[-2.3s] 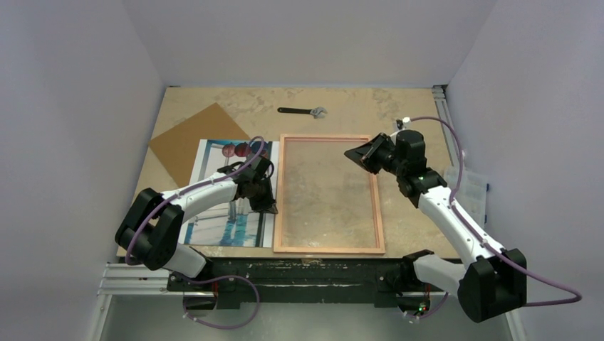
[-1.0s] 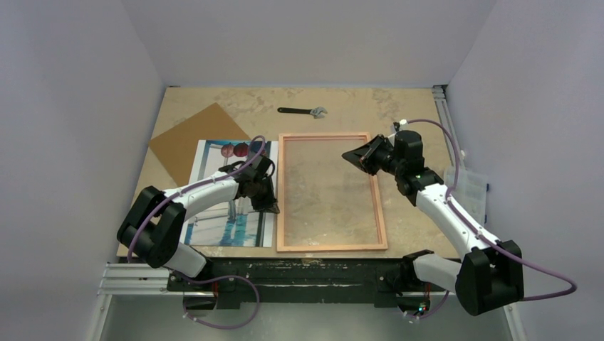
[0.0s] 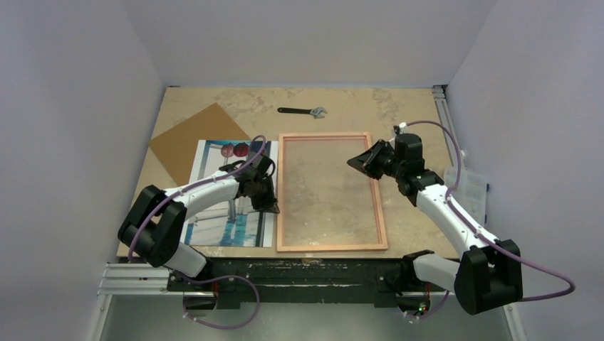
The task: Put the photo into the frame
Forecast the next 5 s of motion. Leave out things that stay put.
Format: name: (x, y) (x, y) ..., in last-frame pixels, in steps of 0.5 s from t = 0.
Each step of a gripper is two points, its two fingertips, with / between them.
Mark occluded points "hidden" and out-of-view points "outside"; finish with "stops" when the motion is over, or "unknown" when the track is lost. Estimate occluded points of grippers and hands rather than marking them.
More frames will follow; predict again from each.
robot's right gripper: (348, 162)/(349, 162) (347, 164)/(351, 167) (340, 169)/(351, 175) (338, 171)/(354, 179) (340, 176)/(360, 184) (344, 175)/(365, 183) (348, 177)/(370, 184) (350, 178)/(372, 185) (351, 174)/(374, 181) stops

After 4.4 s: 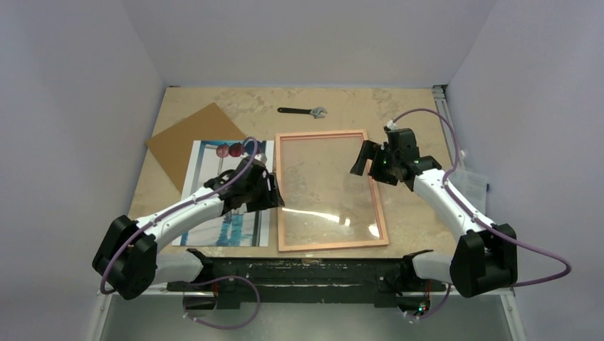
wooden picture frame: (330, 189) (334, 189) (337, 189) (340, 189) stops
clear glazing sheet: (330, 189) (334, 189) (337, 189) (340, 189) stops
robot's left gripper: (267, 207)/(283, 204) (273, 212)/(286, 210) (286, 208)/(290, 208) (290, 208)/(294, 208) (289, 209)/(300, 208) (280, 201)/(306, 199) (262, 194)/(284, 187) (231, 201)/(253, 187) (210, 208)/(236, 194) (188, 203)/(209, 183) (182, 206)/(200, 184)
robot's right gripper: (352, 171)/(375, 177) (351, 170)/(374, 176) (350, 170)/(372, 177) (349, 170)/(371, 177) (350, 171)/(371, 177) (347, 179)/(368, 185) (345, 178)/(367, 184) (342, 181)/(363, 186) (297, 190)/(319, 190) (257, 195)/(279, 195) (254, 194)/(277, 195)

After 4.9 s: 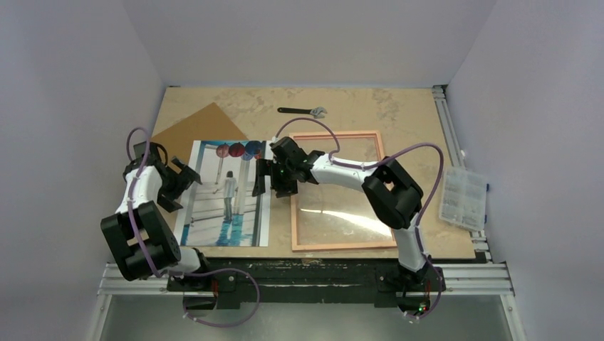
photo print with white back: (227, 192) (225, 192) (223, 191) (225, 191) (227, 190) (227, 190) (227, 190) (224, 190) (221, 190) (213, 192) (208, 192)
robot's left gripper: (182, 206)/(200, 184) (178, 211)/(196, 190) (186, 207)/(204, 189) (206, 198)/(226, 184) (235, 200)/(256, 189) (195, 185)/(218, 170) (176, 192)/(195, 173) (175, 187)/(195, 169) (182, 185)/(204, 168) (204, 182)/(228, 171) (210, 182)/(235, 172)
robot's right gripper: (254, 194)/(277, 195) (248, 190)/(270, 193) (247, 188)/(267, 192) (243, 177)/(260, 182) (271, 183)/(289, 189) (263, 180)/(283, 185) (256, 183)/(277, 187) (250, 176)/(270, 180) (248, 176)/(268, 181) (241, 177)/(255, 186) (238, 171)/(248, 178)

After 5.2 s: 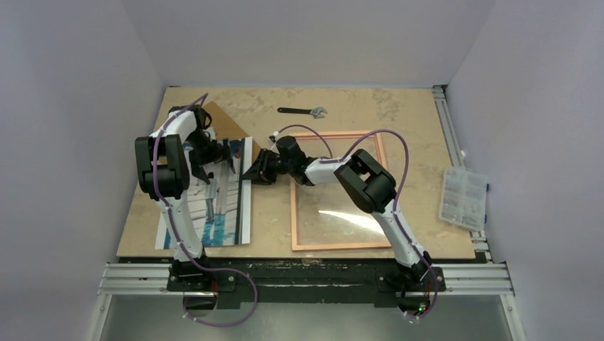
photo print with white back: (208, 192) (227, 184) (312, 145) (384, 132) (370, 189) (350, 196) (330, 200) (324, 202) (326, 199) (332, 192) (340, 189)
robot's left gripper: (211, 182)/(235, 172) (215, 172)/(238, 160) (246, 173)/(266, 161) (253, 183)/(277, 172) (253, 185)/(277, 175) (250, 189)/(275, 178) (251, 203)/(273, 191) (273, 207)/(284, 196) (287, 200)/(288, 199) (294, 179)/(294, 179) (305, 179)/(306, 178)
robot's right gripper: (242, 178)/(246, 181) (254, 176)/(254, 176) (336, 132)/(337, 132) (393, 110)/(394, 110) (343, 171)/(345, 170) (294, 182)/(298, 182) (280, 186)/(300, 187) (324, 174)/(341, 181) (331, 170)/(348, 177) (333, 167)/(349, 173) (332, 165)/(352, 171)

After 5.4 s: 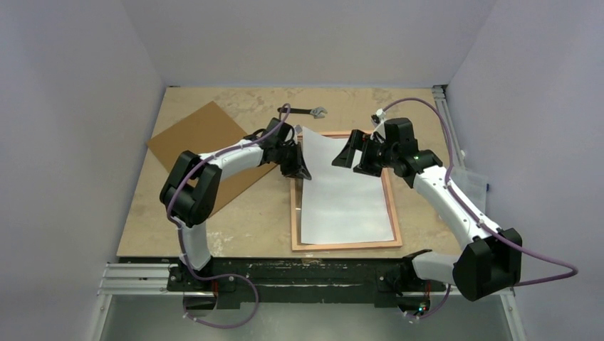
brown backing board: (210, 156) (210, 156) (210, 156) (210, 156) (210, 156) (210, 156) (210, 156) (210, 157) (227, 156) (261, 163) (277, 179)
robot's left gripper: (310, 178)/(311, 177) (313, 177)/(314, 177) (301, 180)/(320, 176) (281, 170)/(307, 169) (259, 188)/(284, 184) (215, 201)/(235, 185) (191, 215)/(208, 195) (198, 212)/(212, 191) (202, 209)/(218, 190) (221, 217)/(241, 202) (225, 230)/(244, 214)
robot's right gripper: (333, 162)/(353, 169) (333, 163)/(353, 169) (333, 163)/(353, 169) (333, 163)/(353, 169) (327, 168)/(348, 174) (279, 150)/(300, 152) (260, 157)/(281, 158) (253, 162)/(273, 162) (263, 170)/(283, 170) (291, 200)/(311, 196) (316, 204)/(339, 202)

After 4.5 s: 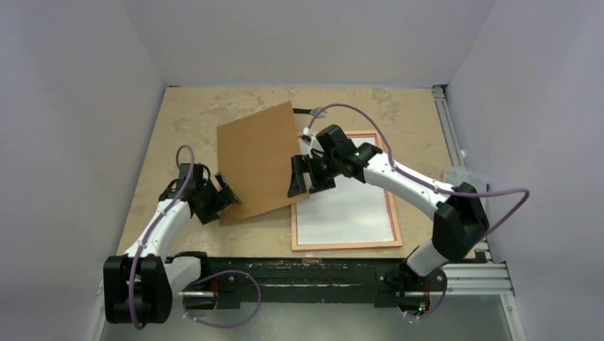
brown backing board: (260, 162) (277, 179) (277, 179) (277, 177) (278, 175) (279, 171) (284, 168) (290, 173) (284, 180) (278, 186) (276, 189)
robot's left gripper: (220, 216)/(240, 201) (225, 230)/(245, 214) (228, 217)/(246, 203) (231, 217)/(248, 204) (233, 216)/(249, 204) (235, 214)/(251, 202) (235, 206)/(252, 193) (234, 199)/(250, 187) (234, 201)/(250, 188) (234, 200)/(251, 187) (239, 196)/(254, 182)
robot's right gripper: (288, 196)/(308, 193) (315, 205)/(338, 203) (310, 191)/(326, 196) (305, 187)/(318, 192) (303, 190)/(310, 193) (298, 178)/(299, 179) (305, 172)/(307, 172) (309, 175)/(310, 174) (296, 182)/(298, 182) (290, 186)/(292, 185) (285, 193)/(292, 189)

